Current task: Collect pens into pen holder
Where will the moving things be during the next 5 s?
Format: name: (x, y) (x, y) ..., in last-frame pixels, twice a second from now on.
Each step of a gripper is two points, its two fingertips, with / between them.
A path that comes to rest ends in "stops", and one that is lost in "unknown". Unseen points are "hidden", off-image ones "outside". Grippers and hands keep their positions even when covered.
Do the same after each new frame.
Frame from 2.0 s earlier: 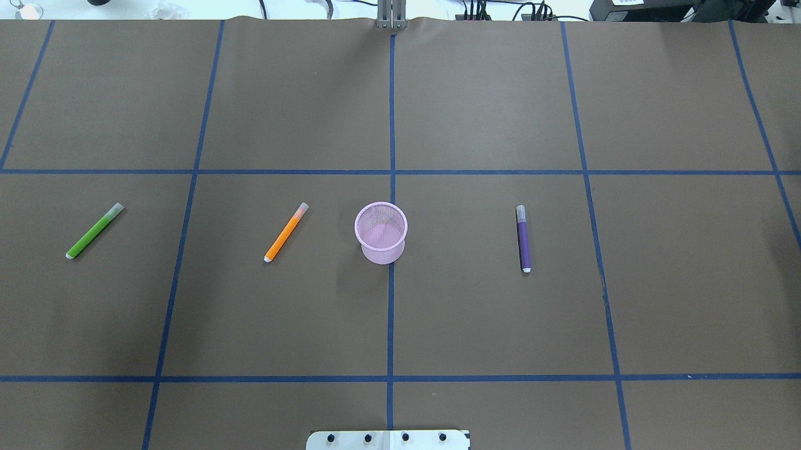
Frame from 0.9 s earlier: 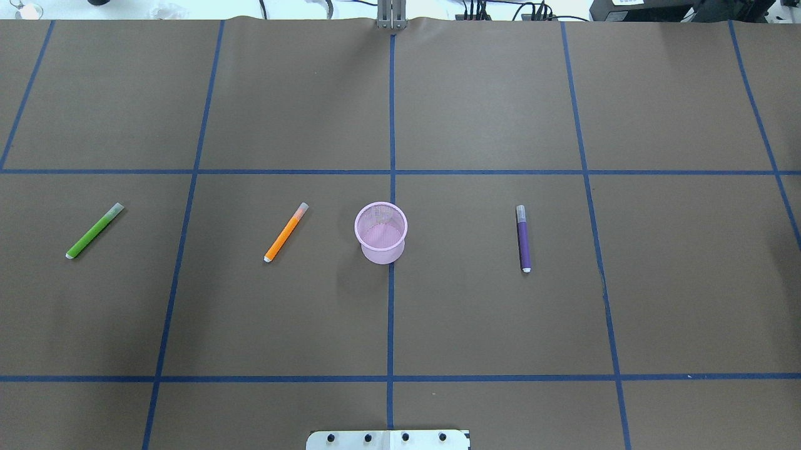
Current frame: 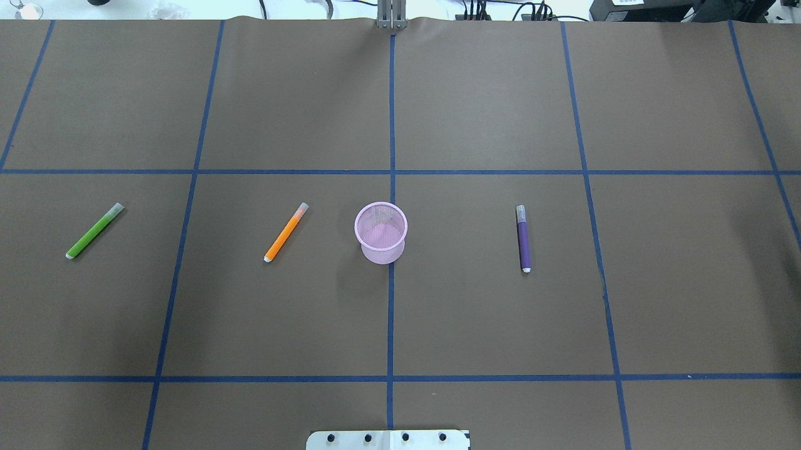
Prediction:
yellow pen: hidden hidden hidden (570, 124) (477, 146) (431, 169) (407, 194) (392, 217) (388, 229) stops
robot's left gripper: outside outside outside outside/(3, 184) (6, 167)/(43, 187) (12, 166)/(49, 187) (13, 166)/(51, 187) (16, 170)/(54, 191) (49, 189)/(83, 212) (73, 208)/(99, 231) (89, 210)/(111, 230)
robot's right gripper: outside (763, 169)/(771, 168) (656, 140)/(663, 141) (561, 119)/(569, 121) (467, 129)/(475, 132) (412, 175)/(422, 176) (399, 199)/(408, 200) (385, 203)/(395, 204) (369, 202)/(413, 203) (415, 183)/(464, 187) (502, 172)/(549, 178)

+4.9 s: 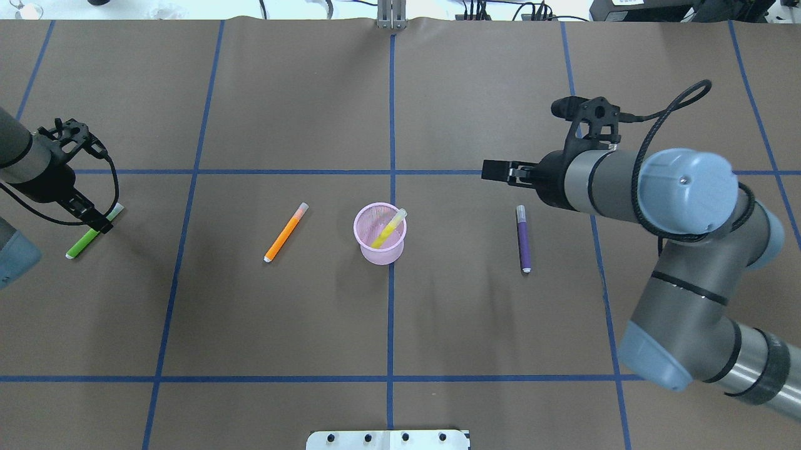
green pen: (95, 231) (95, 231) (96, 231) (97, 231) (110, 219) (174, 185) (274, 170) (340, 177) (374, 187) (380, 195) (383, 204)
robot's left gripper: (86, 209)/(108, 230) (94, 212)/(113, 229) (97, 218)/(113, 233) (102, 224)/(109, 231) (118, 213)/(123, 219) (182, 173)/(188, 178) (279, 158)/(286, 165) (358, 168)/(366, 175) (376, 175)/(384, 181) (385, 184)/(393, 190) (382, 185)/(396, 194)
robot's right gripper: (482, 172)/(529, 178) (539, 174)/(585, 178) (547, 172)/(593, 176) (550, 170)/(595, 175) (561, 167)/(607, 172) (576, 169)/(622, 173) (577, 171)/(622, 176) (572, 188)/(617, 194) (543, 198)/(589, 205) (538, 202)/(584, 208) (536, 204)/(583, 211)

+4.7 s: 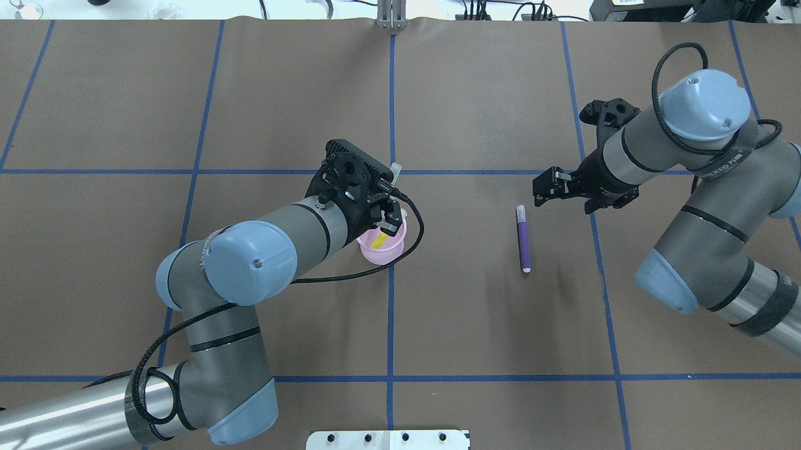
green pen: (383, 199) (383, 209) (384, 219) (384, 229) stops
purple pen: (523, 239) (523, 239) (523, 239) (523, 239) (523, 239) (523, 236) (520, 232) (490, 199) (456, 171) (407, 173) (387, 196)
robot's left gripper: (385, 186)/(393, 192) (376, 183)/(400, 197) (347, 171)/(393, 193) (306, 154)/(353, 171) (300, 153)/(348, 168) (300, 152)/(348, 168) (300, 151)/(349, 166) (280, 155)/(328, 170) (248, 155)/(295, 170) (242, 158)/(288, 174) (241, 158)/(287, 174)
robot's right gripper: (538, 203)/(584, 210) (530, 203)/(576, 209) (507, 204)/(550, 212) (505, 221)/(544, 227) (509, 230)/(536, 234) (509, 234)/(533, 238) (517, 231)/(525, 232) (501, 196)/(509, 198) (453, 166)/(462, 168) (401, 169)/(410, 170) (382, 193)/(391, 193)

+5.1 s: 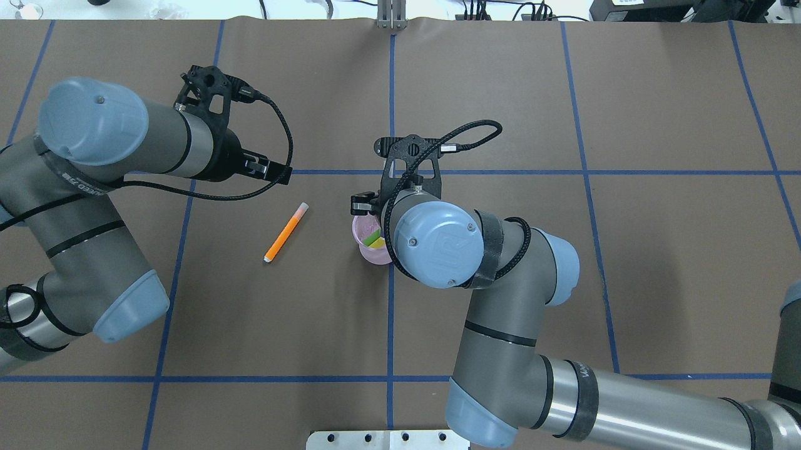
robot's left gripper: (241, 158)/(287, 174) (238, 162)/(283, 178) (233, 178)/(278, 193) (235, 206)/(277, 225) (256, 204)/(290, 230) (270, 207)/(297, 229) (273, 216)/(298, 234) (279, 218)/(300, 233) stops
robot's right gripper: (381, 198)/(391, 198) (377, 203)/(388, 202) (361, 196)/(411, 195) (431, 170)/(481, 173) (539, 170)/(587, 172) (590, 179)/(638, 181) (619, 180)/(667, 183) stops

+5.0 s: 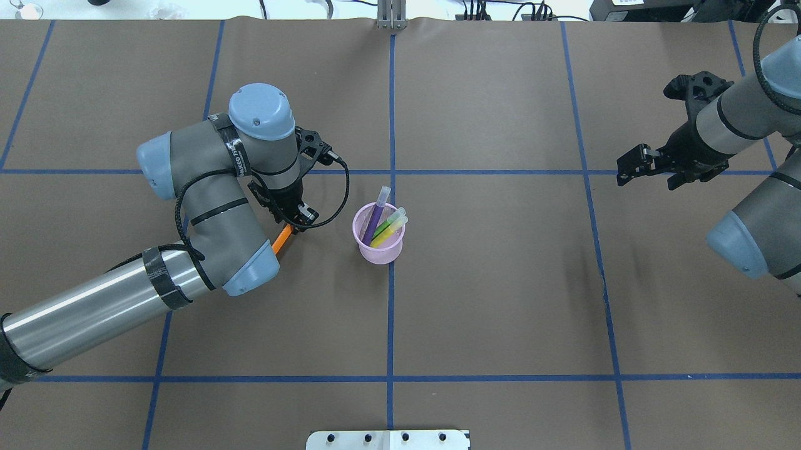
orange pen: (287, 233) (284, 231) (288, 223) (300, 200) (342, 180) (378, 164) (375, 176) (380, 188) (386, 201) (382, 219) (380, 222)
robot's left gripper: (282, 221)/(298, 231) (283, 222)/(295, 230) (289, 217)/(295, 221) (303, 188)/(310, 191) (346, 157)/(355, 158) (374, 156)/(382, 156) (371, 169)/(379, 170) (385, 192)/(393, 195) (385, 194)/(393, 197) (380, 193)/(397, 199) (339, 176)/(383, 194)
robot's right gripper: (621, 182)/(668, 186) (620, 182)/(667, 185) (620, 180)/(667, 184) (624, 177)/(672, 181) (627, 174)/(675, 178) (626, 173)/(674, 177) (626, 173)/(674, 177) (625, 172)/(673, 176) (625, 172)/(673, 176) (625, 173)/(673, 177) (647, 172)/(694, 176)

